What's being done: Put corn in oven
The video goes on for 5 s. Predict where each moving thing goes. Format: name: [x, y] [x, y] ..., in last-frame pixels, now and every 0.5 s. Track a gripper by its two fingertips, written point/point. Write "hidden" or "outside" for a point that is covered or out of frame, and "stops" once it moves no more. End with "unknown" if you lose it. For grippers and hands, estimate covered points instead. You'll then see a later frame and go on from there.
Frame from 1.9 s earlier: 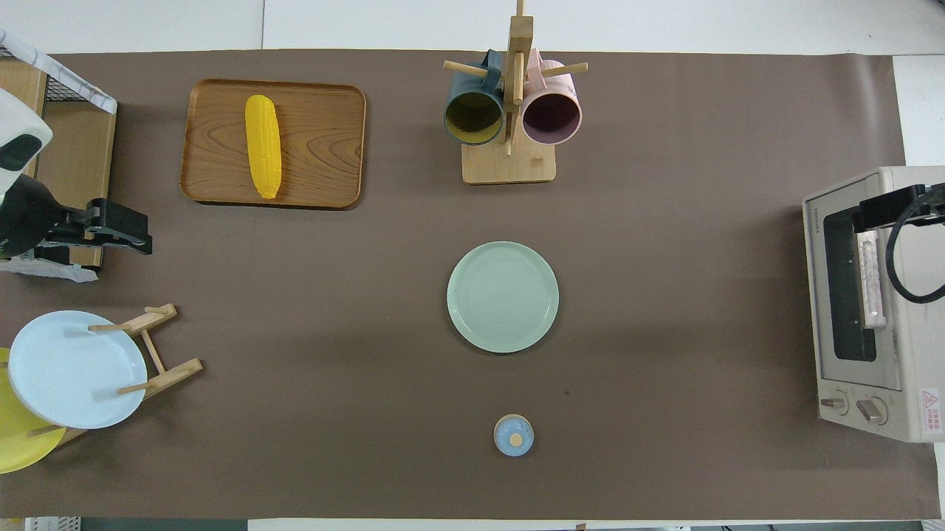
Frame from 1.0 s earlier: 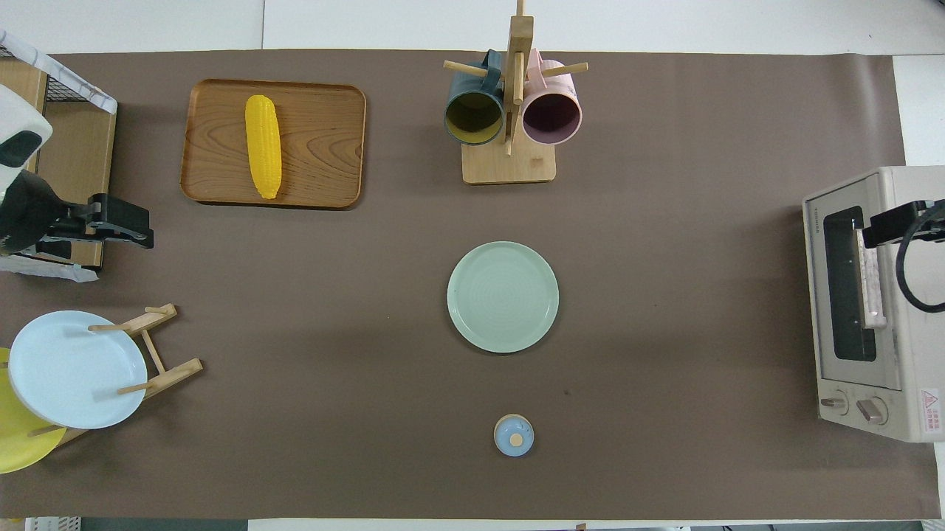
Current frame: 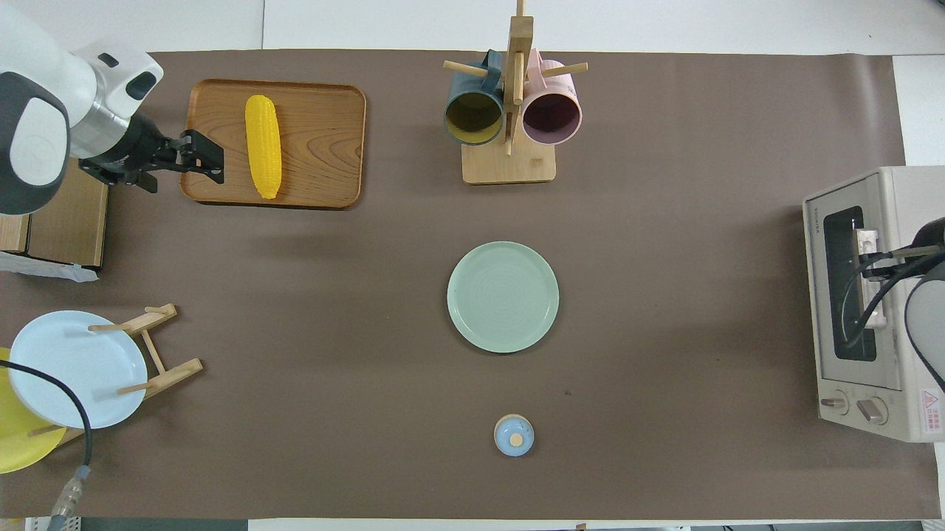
yellow corn cob: [263, 146] [263, 146] [263, 146] [264, 147] [270, 147] [326, 149] [434, 263] [498, 312] [518, 327] [515, 324] [502, 309]
light green plate: [502, 296] [502, 296] [502, 296] [502, 296] [502, 296] [502, 296] [502, 296] [502, 296] [502, 296] [504, 293] [518, 279]
toaster oven door: [849, 280] [849, 280] [849, 280] [849, 280] [847, 280] [830, 282] [799, 285] [779, 286] [771, 288] stops
robot's left gripper: [213, 171]/[150, 181] [257, 135]/[205, 143] [291, 148]/[243, 150] [285, 151]/[246, 151] [283, 148]/[255, 148] [342, 150]/[309, 154] [451, 255]/[417, 261] [529, 316]/[497, 320] [538, 323]/[507, 326] [532, 318]/[502, 322] [519, 304]/[489, 308]
robot's right gripper: [879, 271]/[878, 271] [875, 279]/[874, 279] [883, 285]/[882, 285] [885, 292]/[884, 292] [876, 291]/[876, 291] [842, 289]/[842, 289] [775, 281]/[775, 281] [730, 275]/[730, 275] [718, 276]/[718, 276] [709, 278]/[709, 278] [685, 273]/[685, 274]

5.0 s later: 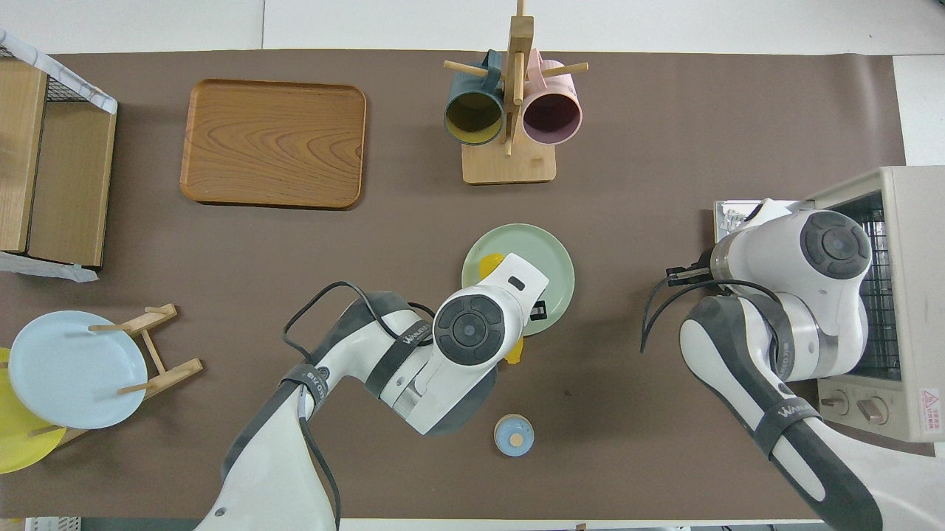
yellow corn cob: [502, 310] [498, 297] [504, 272] [510, 263] [510, 265] [509, 265] [509, 265] [511, 265] [513, 263] [529, 266] [552, 272]
light green plate: [518, 279] [522, 281] [523, 282] [523, 282] [523, 282] [523, 282] [523, 282] [523, 282] [523, 282] [536, 281] [555, 280]
robot's left gripper: [520, 304]/[489, 309] [516, 288]/[485, 295] [520, 254]/[491, 262] [533, 252]/[483, 266] [515, 244]/[461, 260] [415, 228]/[354, 244] [188, 218]/[118, 230] [138, 263]/[61, 270] stops
robot's right gripper: [686, 274]/[686, 274] [690, 259]/[690, 259] [719, 246]/[680, 251] [735, 240]/[678, 247] [734, 240]/[677, 248] [706, 241]/[648, 248] [593, 268]/[533, 268] [495, 286]/[442, 287] [489, 282]/[459, 283] [481, 294]/[469, 295] [479, 295]/[477, 295]

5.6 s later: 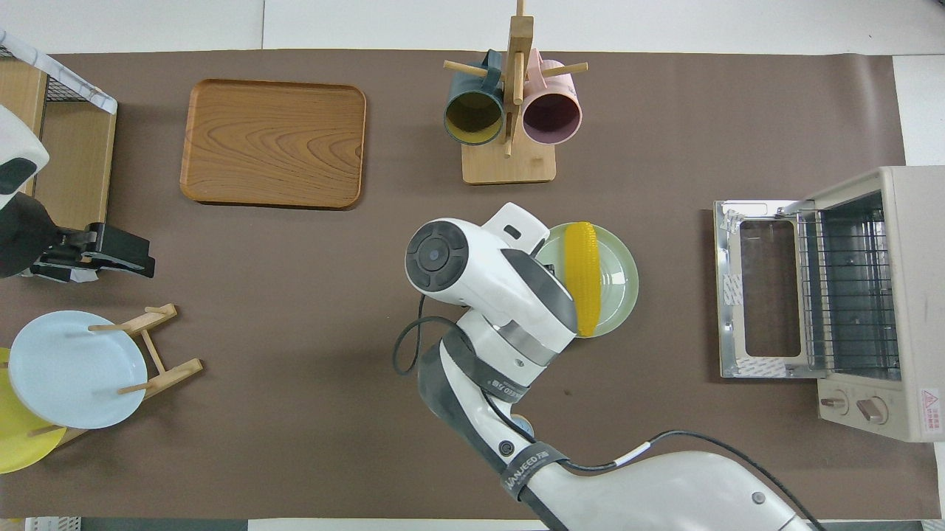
yellow corn cob: [582, 279] hidden [837, 270] hidden hidden hidden hidden hidden hidden [848, 271] [848, 271]
light green plate: [580, 279] hidden hidden hidden hidden hidden hidden hidden hidden [845, 270] [845, 270]
robot's right gripper: [525, 283]/[524, 283] [661, 255]/[660, 255] [740, 267]/[738, 267] [785, 266]/[783, 266] [797, 266]/[796, 266] [805, 268]/[803, 268] [804, 272]/[795, 273] [802, 268]/[791, 269] [741, 256]/[738, 256] [692, 266]/[692, 266] [693, 276]/[693, 276]

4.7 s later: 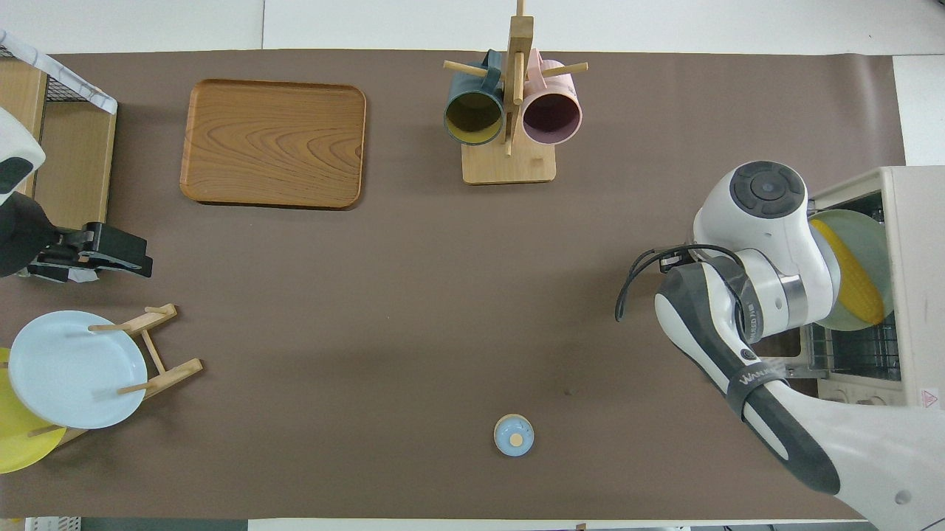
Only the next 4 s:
light green plate: [845, 270] [845, 270] [845, 270] hidden hidden hidden [890, 273] stops
toaster oven door: [765, 289] [765, 289] [766, 289] [788, 286] [827, 282] [847, 280] stops
robot's right gripper: [692, 271]/[692, 271] [699, 280]/[699, 280] [712, 286]/[711, 286] [739, 283]/[739, 283] [828, 279]/[828, 279] [871, 281]/[870, 281] [888, 267]/[885, 268] [895, 234]/[850, 243] [913, 224]/[830, 237]

